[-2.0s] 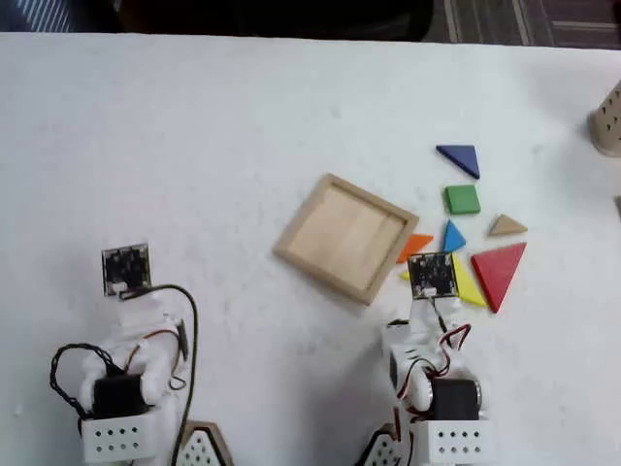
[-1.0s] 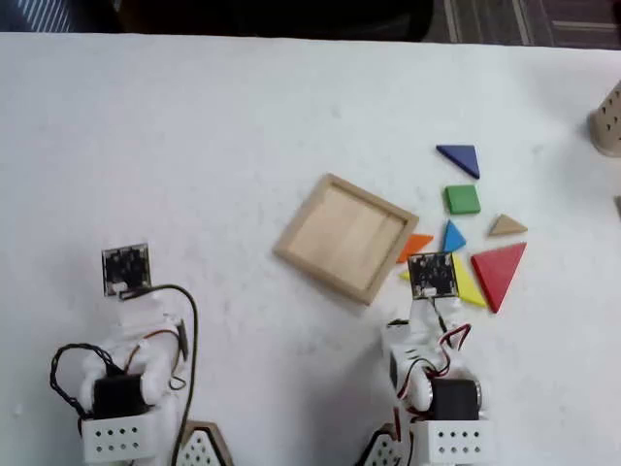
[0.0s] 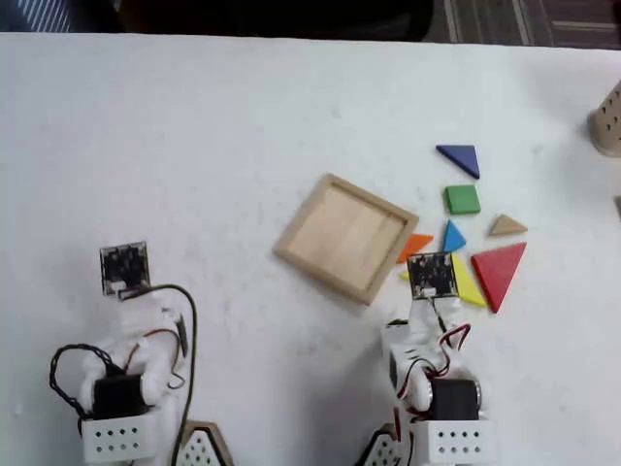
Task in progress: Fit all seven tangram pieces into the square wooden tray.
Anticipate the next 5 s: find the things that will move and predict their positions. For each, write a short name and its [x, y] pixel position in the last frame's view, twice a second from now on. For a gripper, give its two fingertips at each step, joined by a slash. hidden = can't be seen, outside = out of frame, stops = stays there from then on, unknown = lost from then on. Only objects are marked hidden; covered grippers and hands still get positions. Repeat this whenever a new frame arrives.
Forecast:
navy blue triangle: [463, 158] [463, 158] [463, 158] [463, 158] [463, 158] [463, 158] [466, 164] [473, 178] [480, 192] [487, 201] [493, 206]
green square: [462, 199] [462, 199] [462, 199] [462, 199] [462, 199] [462, 199] [462, 200] [462, 202] [462, 204] [463, 210] [465, 221]
left gripper: [141, 313]/[180, 315] [144, 266]/[195, 266] [147, 220]/[209, 217] [162, 224]/[217, 218] [165, 226]/[218, 219] [165, 226]/[219, 219] [164, 226]/[218, 218] [162, 225]/[215, 217] stops
right gripper: [417, 318]/[429, 317] [423, 316]/[434, 316] [428, 315]/[440, 315] [451, 294]/[463, 297] [487, 256]/[499, 258] [494, 204]/[507, 206] [477, 174]/[489, 175] [475, 178]/[488, 177] [474, 183]/[487, 180] [477, 189]/[489, 185] [485, 197]/[497, 192]

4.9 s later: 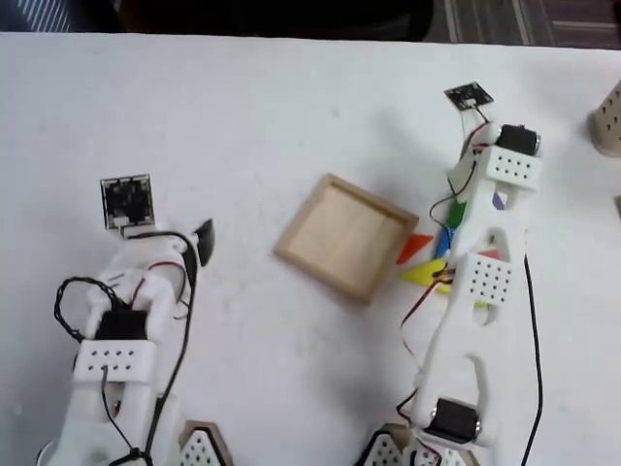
square wooden tray: [346, 238] [346, 238] [346, 238] [346, 238] [346, 238] [347, 238] [348, 239] [399, 211] [533, 233] [579, 274] [542, 285]
navy blue triangle: [492, 204] [495, 213] [489, 220] [475, 224] [474, 224] [474, 224] [474, 224] hidden [474, 224] [474, 224] [465, 216]
green square: [464, 217] [470, 239] [471, 248] [468, 251] [456, 252] [456, 252] hidden [456, 252] stops
small light blue triangle: [445, 243] [444, 244] [442, 245] [438, 243] [425, 246] hidden hidden [425, 246] stops
small tan triangle: [505, 233] hidden hidden [491, 259] [475, 282] hidden hidden [475, 282] [475, 282] [475, 282] [457, 278]
large red triangle: [498, 272] [498, 276] [499, 281] [501, 289] [509, 300] [509, 300] [509, 300] [509, 300] [509, 300] [509, 300] [476, 305]
large yellow triangle: [446, 278] [446, 278] [445, 278] [441, 281] [434, 286] [434, 286] [434, 286] [434, 286] [434, 286] [434, 286] [420, 288]
right gripper: [481, 195]/[493, 190] [501, 202]/[512, 201] [507, 215]/[518, 217] [500, 233]/[511, 235] [465, 253]/[481, 254] [399, 243]/[424, 240] [403, 248]/[419, 248] [453, 226]/[465, 228] [583, 243]/[594, 247] outside [577, 282]/[588, 286]

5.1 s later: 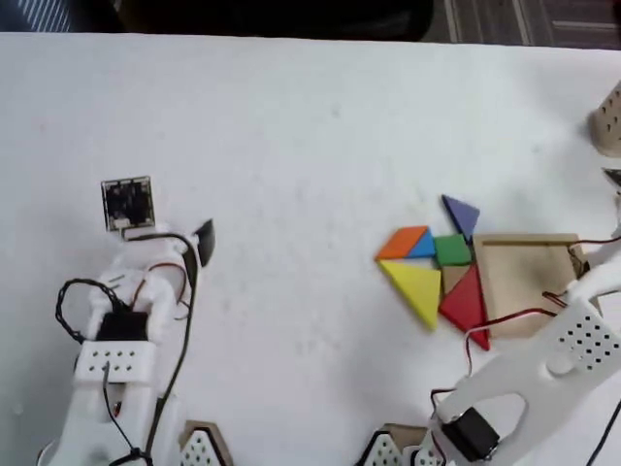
square wooden tray: [532, 285] [506, 274] [505, 283] [531, 266] [547, 275] [514, 281] [420, 290] [370, 288] [364, 288] stops
navy blue triangle: [463, 215] [449, 203] [449, 203] [449, 203] [449, 203] [449, 203] [447, 203] hidden hidden hidden [446, 203]
green square: [451, 249] [441, 247] [441, 247] [441, 247] [441, 247] [438, 247] [347, 251] [296, 252] [288, 251] stops
small light blue triangle: [423, 247] [415, 249] [415, 249] [415, 249] [415, 249] [411, 249] [321, 254] [269, 256] [261, 256] stops
small tan triangle: [452, 277] [447, 276] [447, 276] [448, 276] [448, 276] [435, 273] [345, 279] [294, 281] [286, 281] stops
large red triangle: [468, 307] [465, 307] [465, 307] [465, 307] [465, 307] [442, 309] [347, 320] [297, 325] [290, 325] [290, 325] [285, 321]
large yellow triangle: [416, 288] [414, 288] [414, 288] [414, 288] [414, 288] [396, 285] [306, 288] [255, 290] [247, 290] [247, 290] [241, 288]
orange parallelogram: [403, 244] [397, 242] [397, 242] [397, 242] [397, 242] [395, 238] [369, 222] [363, 218] stops
left gripper: [160, 226]/[212, 218] [160, 226]/[212, 218] [160, 226]/[212, 218] [160, 226]/[212, 218] [160, 226]/[212, 218] [160, 226]/[212, 218] [160, 226]/[212, 218] [160, 226]/[212, 218] [146, 227]/[197, 216] [129, 228]/[179, 212] [115, 229]/[164, 210]
right gripper: [577, 282]/[588, 286] [551, 276]/[563, 280] [552, 280]/[564, 284] [581, 270]/[593, 274] [596, 279]/[608, 283] [559, 284]/[571, 288] [466, 287]/[478, 289] [420, 284]/[432, 285] [378, 296]/[388, 293] [333, 312]/[341, 306] [292, 319]/[299, 310]

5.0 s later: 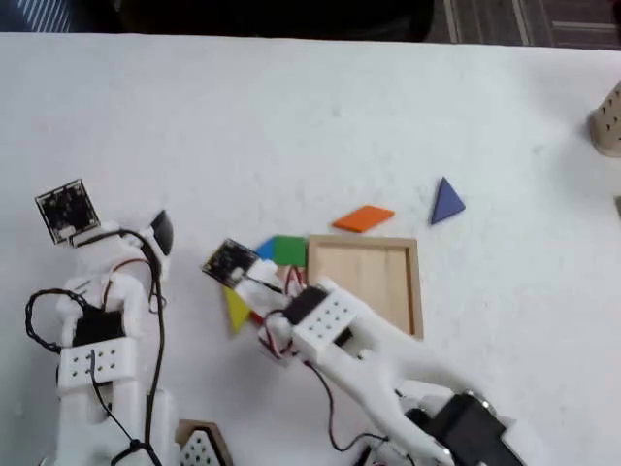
square wooden tray: [365, 290] [365, 290] [365, 290] [358, 290] [332, 291] [326, 291] stops
navy blue triangle: [446, 203] [446, 203] [446, 203] [446, 203] [446, 203] hidden hidden hidden [431, 193] [414, 198] [393, 198]
green square: [289, 250] [289, 246] [289, 246] [285, 244] [266, 240] [259, 238] stops
small light blue triangle: [262, 254] [259, 253] [259, 253] [255, 252] [238, 245] [232, 244] stops
small tan triangle: [285, 279] hidden [278, 269] [274, 268] [258, 265] [252, 264] stops
large red triangle: [285, 321] [278, 305] [278, 305] [274, 305] [257, 304] [251, 306] stops
large yellow triangle: [241, 288] [234, 282] [234, 282] [231, 282] [218, 282] [213, 282] stops
right gripper: [292, 319]/[299, 310] [300, 298]/[308, 288] [412, 275]/[430, 273] [405, 285]/[418, 284] [389, 281]/[402, 279] [431, 244]/[447, 244] [447, 213]/[464, 214] [437, 208]/[453, 209] [453, 186]/[468, 188] [433, 191]/[447, 193] [412, 205]/[426, 206]

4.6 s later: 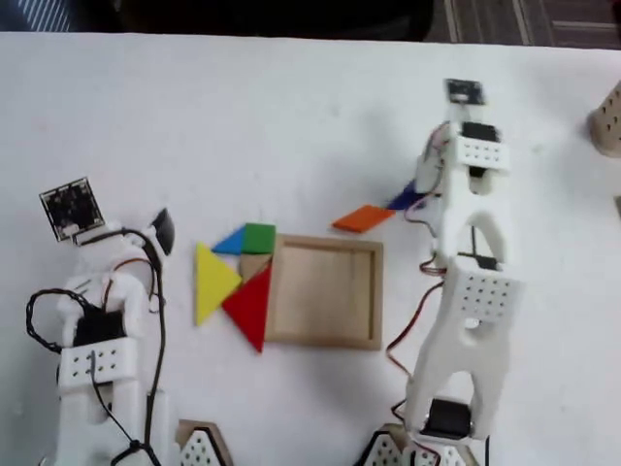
square wooden tray: [325, 291] [325, 292] [326, 293] [325, 301] [324, 312] [325, 313] [325, 315] [325, 315] [325, 315] [326, 313] [342, 306]
navy blue triangle: [409, 199] [389, 198] [369, 197] [361, 197] [361, 197] [361, 197] [350, 199] [297, 208] [276, 212] stops
green square: [258, 238] [258, 238] [258, 238] [257, 238] [255, 238] [255, 238] [252, 238] [237, 241] [231, 243] stops
small light blue triangle: [231, 244] [231, 244] [231, 244] [230, 243] [228, 242] [228, 242] [225, 242] [210, 241] [204, 241] stops
orange parallelogram: [363, 218] [357, 223] [352, 228] [321, 228] [282, 224] [282, 224] [280, 225] [266, 229] stops
right gripper: [427, 193]/[441, 195] [409, 208]/[422, 209] [391, 223]/[404, 223] [344, 240]/[357, 237] [303, 247]/[316, 242] [358, 212]/[372, 210] [387, 189]/[401, 190] [311, 219]/[325, 215] [304, 241]/[317, 236] [352, 270]/[365, 266] [392, 278]/[405, 277]

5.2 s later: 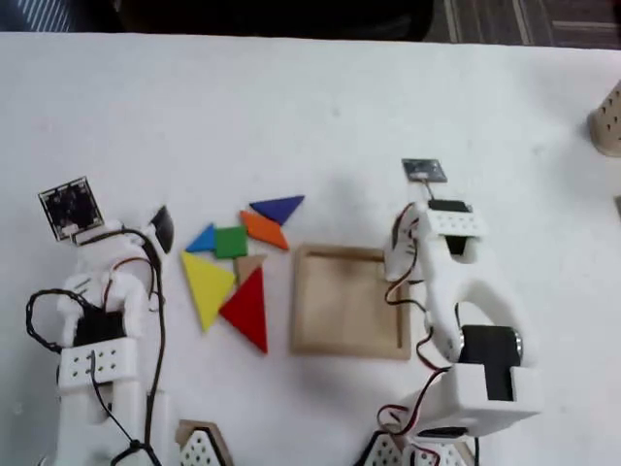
square wooden tray: [352, 301] [369, 292] [382, 285] stops
navy blue triangle: [278, 209] [278, 209] [278, 209] hidden hidden hidden [278, 209] [278, 209] [277, 209] [258, 218] [247, 222]
small light blue triangle: [204, 241] [204, 241] [204, 241] hidden hidden hidden hidden hidden [204, 241] [197, 243] [189, 246]
orange parallelogram: [264, 229] [264, 229] [264, 229] [264, 229] [264, 229] [264, 229] [264, 229] [264, 229] [264, 230] [267, 242] [270, 249]
left gripper: [115, 225]/[165, 205] [131, 216]/[181, 202] [161, 198]/[212, 195] [222, 191]/[262, 206] [265, 195]/[294, 223] [266, 197]/[294, 225] [267, 199]/[294, 227] [276, 191]/[294, 229] [288, 185]/[293, 230] [274, 192]/[278, 226] [246, 192]/[273, 207]
right gripper: [404, 274]/[416, 274] [421, 271]/[433, 272] [438, 272]/[450, 275] [447, 286]/[461, 290] [453, 297]/[469, 301] stops

